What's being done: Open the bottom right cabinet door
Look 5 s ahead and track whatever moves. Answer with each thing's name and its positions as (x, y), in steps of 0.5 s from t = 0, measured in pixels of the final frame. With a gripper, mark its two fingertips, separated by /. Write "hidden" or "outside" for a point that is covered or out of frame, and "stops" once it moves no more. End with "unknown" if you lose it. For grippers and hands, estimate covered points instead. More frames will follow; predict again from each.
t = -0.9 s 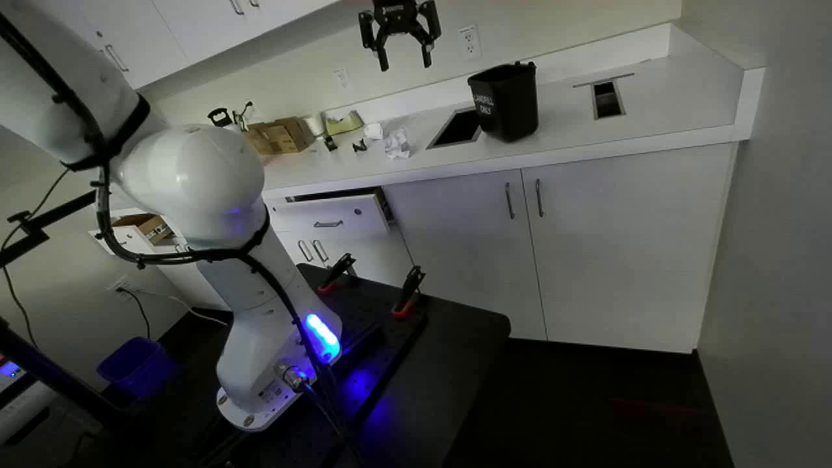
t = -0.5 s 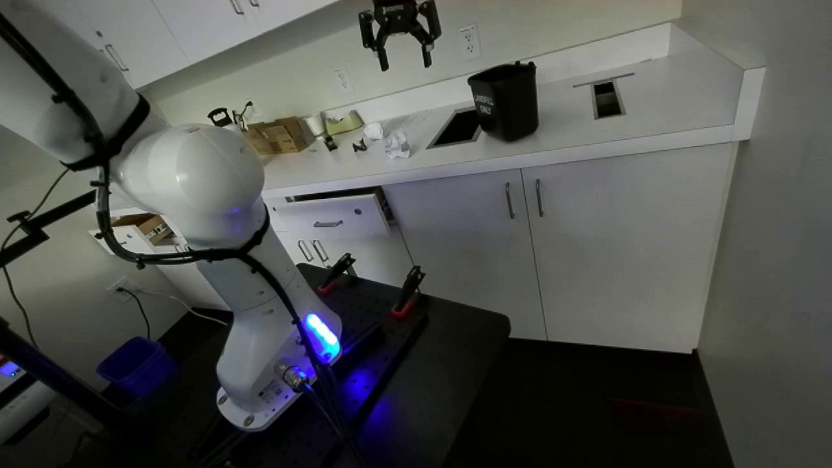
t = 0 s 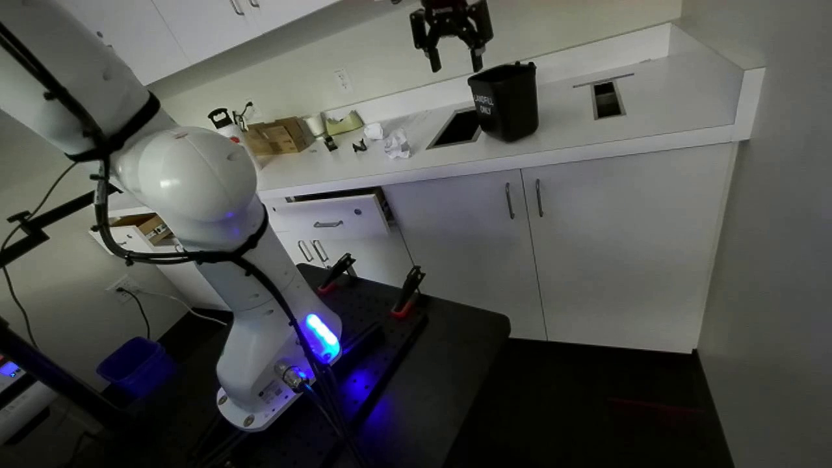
gripper: (478, 69)/(439, 70) (530, 133)/(500, 116) (521, 163)/(502, 137) (523, 171)/(509, 142) (541, 214)/(543, 179) (535, 216)/(549, 183) (520, 205)/(543, 177) (522, 205)/(549, 181) (523, 205)/(555, 190) (521, 205)/(554, 194) (516, 200)/(544, 192)

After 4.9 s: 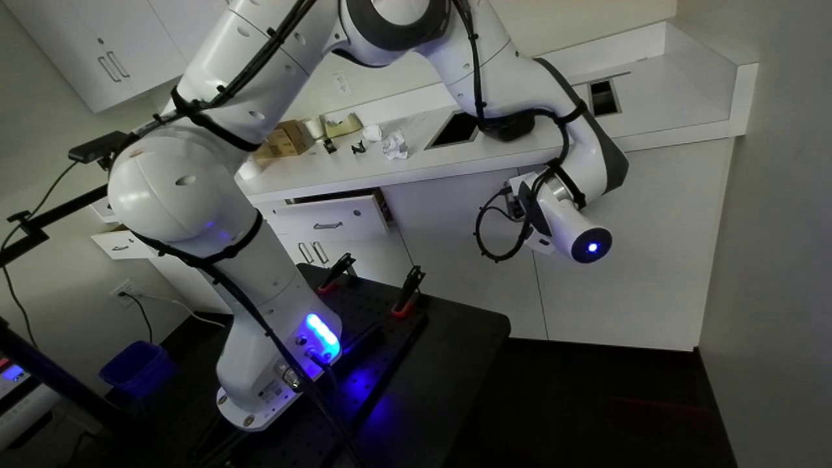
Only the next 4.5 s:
white cabinet door with metal handle: (625, 247) (625, 247) (625, 249) (626, 254) (630, 267) (644, 285) (658, 295) stops
gripper: (516, 201)/(547, 192) (524, 196)/(536, 192) (532, 194)/(536, 193) (535, 206)/(539, 205) (550, 229)/(554, 228) (599, 260)/(604, 259) (643, 275)/(649, 274) (655, 294)/(685, 279) (644, 239)/(681, 198) (603, 178)/(625, 134)

